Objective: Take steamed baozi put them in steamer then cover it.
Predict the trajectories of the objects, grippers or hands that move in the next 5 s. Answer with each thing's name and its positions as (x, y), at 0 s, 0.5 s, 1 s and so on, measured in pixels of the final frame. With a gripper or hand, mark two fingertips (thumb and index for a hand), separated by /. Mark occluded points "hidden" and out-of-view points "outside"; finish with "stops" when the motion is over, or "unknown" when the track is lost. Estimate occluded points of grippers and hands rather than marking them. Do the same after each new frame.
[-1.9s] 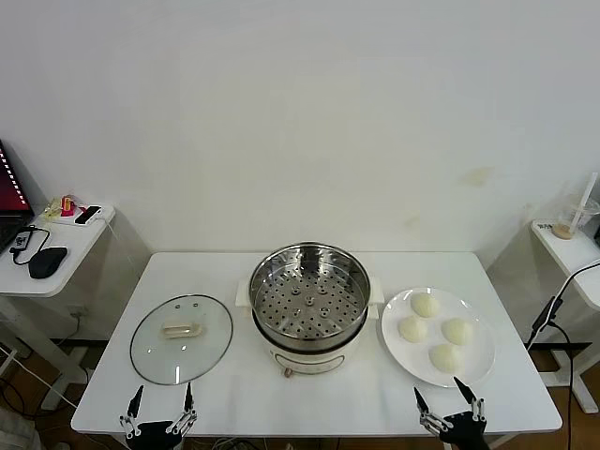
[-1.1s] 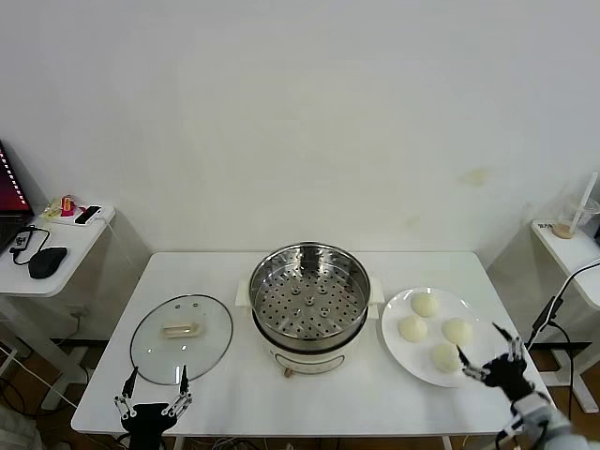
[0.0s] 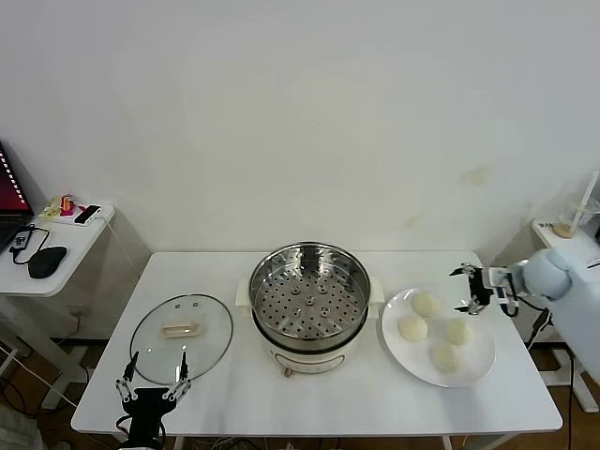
white baozi: (425, 304) (425, 304) (426, 304) (428, 304) (434, 290) (425, 248) (352, 224) (322, 248) (303, 264) (300, 268) (300, 268)
robot's left gripper: (137, 354)/(183, 354) (132, 352)/(178, 352) (131, 351)/(178, 351) (131, 351)/(177, 351) (134, 346)/(180, 347) (135, 344)/(180, 345) (131, 344)/(176, 345) (128, 346)/(173, 346) (124, 344)/(169, 344) (124, 343)/(170, 343) (128, 335)/(174, 336)
robot's right gripper: (442, 283)/(446, 314) (428, 287)/(435, 317) (428, 293)/(435, 318) (432, 294)/(438, 315) (437, 273)/(443, 294) (407, 220)/(413, 244) (331, 222)/(343, 244) (301, 249)/(320, 265) (293, 258)/(313, 271) (296, 247)/(323, 266) (351, 223)/(371, 254)

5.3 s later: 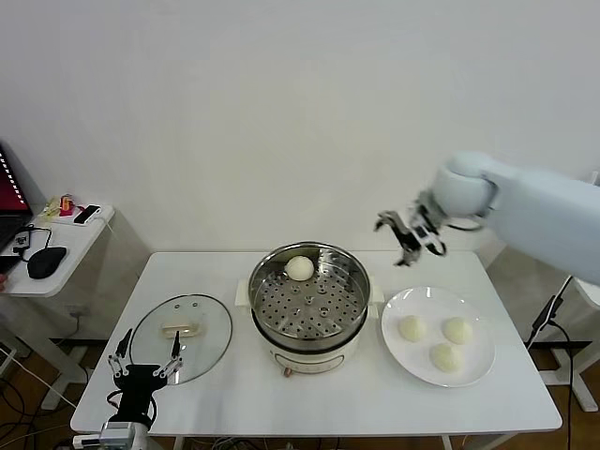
white baozi: (412, 328) (412, 328) (412, 328) (412, 328) (412, 327) (422, 313) (399, 262) (337, 258) (285, 275) (276, 290) (275, 292)
human hand: (0, 278)/(6, 276) (0, 271)/(5, 269) (5, 265)/(18, 262) (20, 253)/(47, 246) (26, 255)/(54, 246) (25, 257)/(52, 247) (24, 257)/(50, 247) (25, 257)/(51, 248) (25, 258)/(52, 248) (25, 258)/(52, 248) (20, 256)/(45, 244)
robot's left gripper: (132, 331)/(177, 333) (134, 331)/(178, 334) (127, 333)/(172, 335) (120, 333)/(165, 335) (118, 334)/(164, 335) (121, 332)/(167, 334) (123, 328)/(169, 330) (118, 326)/(164, 328) (112, 326)/(159, 327) stops
robot's right gripper: (397, 250)/(411, 284) (424, 299)/(433, 335) (428, 309)/(434, 342) (412, 311)/(417, 342) (411, 317)/(415, 340) (423, 296)/(428, 320) (389, 238)/(392, 265) (315, 241)/(316, 268) (279, 271)/(280, 297) (275, 281)/(276, 308) (296, 257)/(300, 290)

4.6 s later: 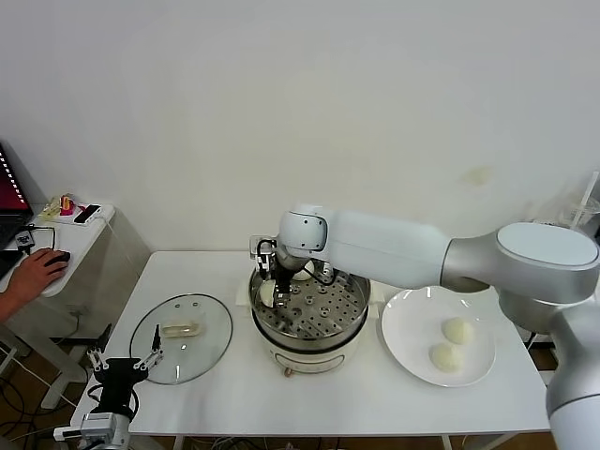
white baozi: (446, 357) (446, 357) (446, 357) (446, 357) (446, 357) (447, 354) (448, 346) (450, 338) (437, 283) (366, 259) (323, 277)
human hand: (25, 258)/(52, 248) (19, 256)/(43, 243) outside outside outside (12, 255)/(35, 241) (18, 256)/(43, 245) (24, 258)/(51, 249) stops
robot's left gripper: (110, 326)/(156, 326) (111, 324)/(158, 325) (117, 327)/(163, 328) (125, 332)/(171, 334) (120, 336)/(165, 338) (117, 336)/(163, 338) (117, 336)/(163, 337) (119, 334)/(165, 336) (123, 332)/(168, 335) (120, 333)/(166, 335) (113, 334)/(159, 335)
robot's right gripper: (276, 278)/(277, 309) (306, 251)/(312, 284) (389, 264)/(401, 299) (448, 316)/(461, 352) (454, 337)/(467, 373) (448, 343)/(460, 377) (444, 346)/(452, 373) (447, 326)/(454, 352) (427, 257)/(432, 284) (350, 232)/(358, 259) (309, 278)/(326, 302)

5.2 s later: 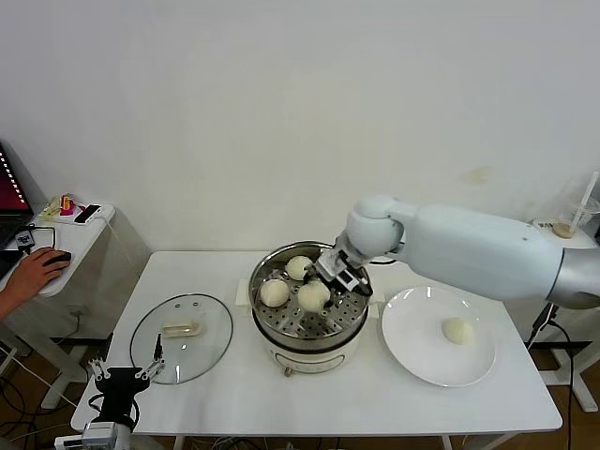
white baozi: (314, 296) (311, 317) stops
white baozi: (457, 330) (457, 330) (457, 330) (457, 330) (457, 330) (457, 330) (458, 330) (458, 330) (459, 329) (429, 305) (390, 276)
robot's left gripper: (112, 335)/(159, 335) (109, 335)/(156, 335) (109, 333)/(155, 333) (113, 328)/(159, 330) (127, 326)/(172, 329) stops
robot's right gripper: (304, 292)/(323, 314) (301, 308)/(324, 326) (301, 292)/(330, 317) (338, 249)/(355, 282) (421, 265)/(432, 299) (465, 301)/(475, 336) (472, 316)/(481, 349) (460, 317)/(466, 349) (457, 321)/(461, 344) (458, 295)/(461, 318) (411, 233)/(413, 257)

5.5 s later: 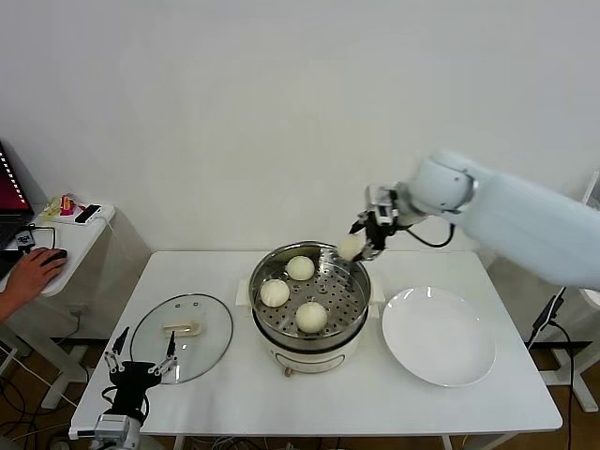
white baozi: (352, 247) (345, 260) (339, 273) (333, 286) stops
human hand: (22, 257)/(48, 247) (20, 251)/(42, 240) (18, 245)/(35, 232) (15, 239)/(29, 224) outside outside outside outside outside (22, 251)/(51, 237) (25, 256)/(52, 247)
robot's left gripper: (128, 329)/(172, 332) (124, 327)/(169, 330) (124, 326)/(169, 329) (125, 325)/(169, 328) (130, 326)/(174, 328) (137, 325)/(179, 329) (122, 322)/(159, 337) (153, 326)/(168, 348) (164, 308)/(172, 330) (173, 304)/(179, 326) (171, 297)/(177, 320)
robot's right gripper: (347, 241)/(348, 266) (336, 268)/(337, 292) (335, 276)/(336, 300) (337, 257)/(336, 290) (345, 223)/(335, 258) (387, 210)/(358, 236) (488, 283)/(448, 289) (523, 340)/(479, 339) (527, 363)/(483, 361) (529, 373)/(485, 371) (528, 378)/(484, 376)

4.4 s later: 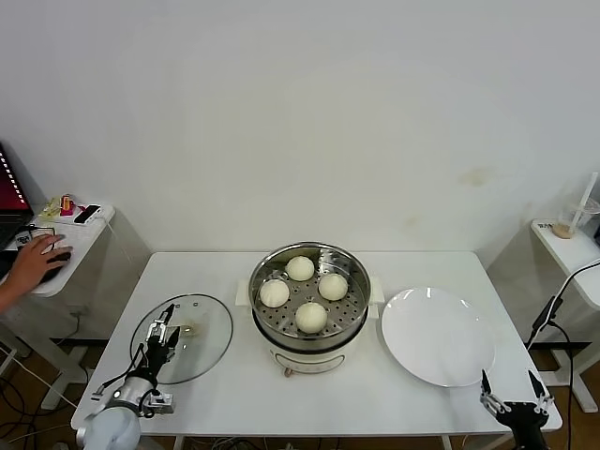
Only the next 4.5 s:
glass lid with cream handle: (182, 339) (182, 339) (181, 336) (177, 332) (153, 318) (154, 290) (221, 282) (274, 281) (303, 285) (310, 289)
human hand: (22, 249)/(51, 234) (25, 256)/(52, 247) stops
robot's left gripper: (172, 305)/(179, 327) (172, 299)/(178, 322) (172, 299)/(176, 314) (171, 301)/(172, 303) (143, 286)/(144, 288) (142, 256)/(144, 258) (210, 245)/(211, 248) (271, 241)/(271, 244) (303, 248)/(304, 250) (308, 255)/(308, 257)
robot's right gripper: (529, 373)/(485, 370) (528, 377)/(484, 375) (524, 379)/(480, 377) (517, 378)/(474, 377) (508, 373)/(466, 375) (504, 374)/(462, 377) (500, 376)/(458, 381) (488, 379)/(448, 385) (485, 383)/(446, 390) (483, 385)/(444, 392)

